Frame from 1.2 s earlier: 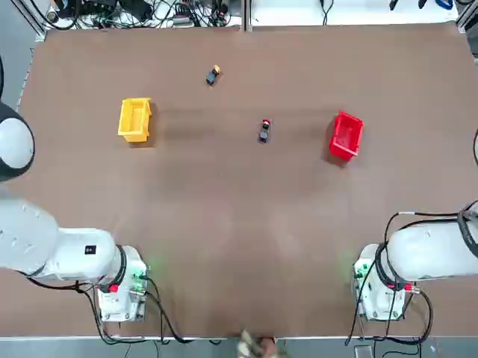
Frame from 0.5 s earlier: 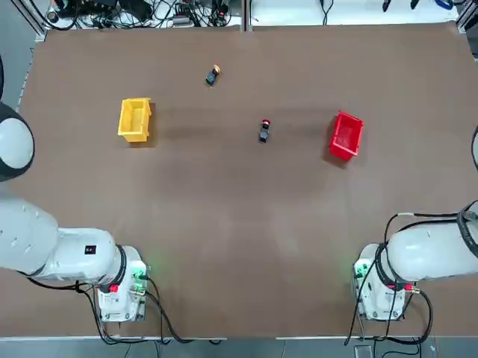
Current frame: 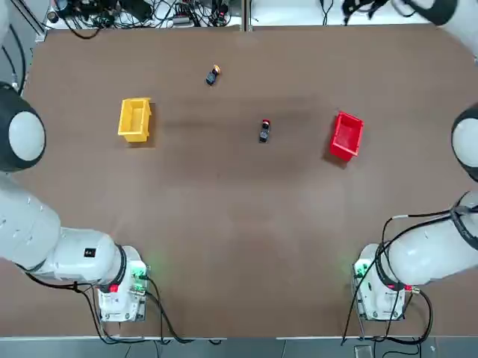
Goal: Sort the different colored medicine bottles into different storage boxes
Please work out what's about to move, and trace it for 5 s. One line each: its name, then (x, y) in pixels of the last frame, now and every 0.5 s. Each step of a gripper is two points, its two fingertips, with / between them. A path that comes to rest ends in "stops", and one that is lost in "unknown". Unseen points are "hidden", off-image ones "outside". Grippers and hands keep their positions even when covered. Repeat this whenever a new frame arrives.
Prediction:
small dark bottle with yellow cap: (213, 75) (213, 75) (213, 75) (213, 75) (213, 75) (213, 75) (213, 75) (213, 75) (212, 75) (202, 75) (177, 75)
small dark bottle with red cap: (264, 131) (264, 131) (264, 131) (264, 131) (264, 131) hidden hidden hidden hidden (349, 121) (346, 127)
left gripper: outside outside (177, 57)/(193, 63) (185, 61)/(201, 67) (197, 67)/(212, 73) (207, 73)/(217, 77) (208, 73)/(217, 77) (209, 74)/(216, 77) (209, 73)/(216, 76) (198, 73)/(205, 76) (173, 73)/(180, 76)
right gripper: (346, 25)/(370, 19) (311, 56)/(333, 53) (275, 88)/(297, 88) (258, 114)/(278, 116) (255, 132)/(272, 134) (260, 131)/(271, 132) (271, 124)/(281, 125) (291, 120)/(300, 122) (325, 122)/(334, 123) (347, 118)/(358, 118) (351, 106)/(365, 103)

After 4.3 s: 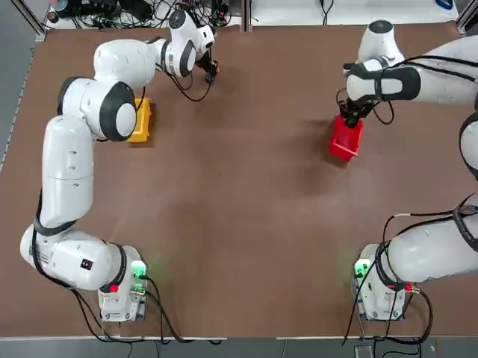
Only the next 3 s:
small dark bottle with yellow cap: (212, 75) (187, 75) (162, 75) (137, 75) (124, 105) (135, 125) (136, 126)
small dark bottle with red cap: (350, 119) (347, 124) (344, 130) (341, 136) stops
left gripper: (208, 73)/(215, 76) (183, 73)/(190, 76) (158, 74)/(165, 77) (133, 74)/(140, 77) (122, 104)/(130, 106) (123, 106)/(133, 110) (103, 56)/(122, 62)
right gripper: (346, 123)/(355, 125) (350, 111)/(362, 109) (353, 99)/(370, 94) (357, 87)/(377, 79) (379, 42)/(404, 37) (404, 22)/(431, 20) (405, 21)/(433, 20)

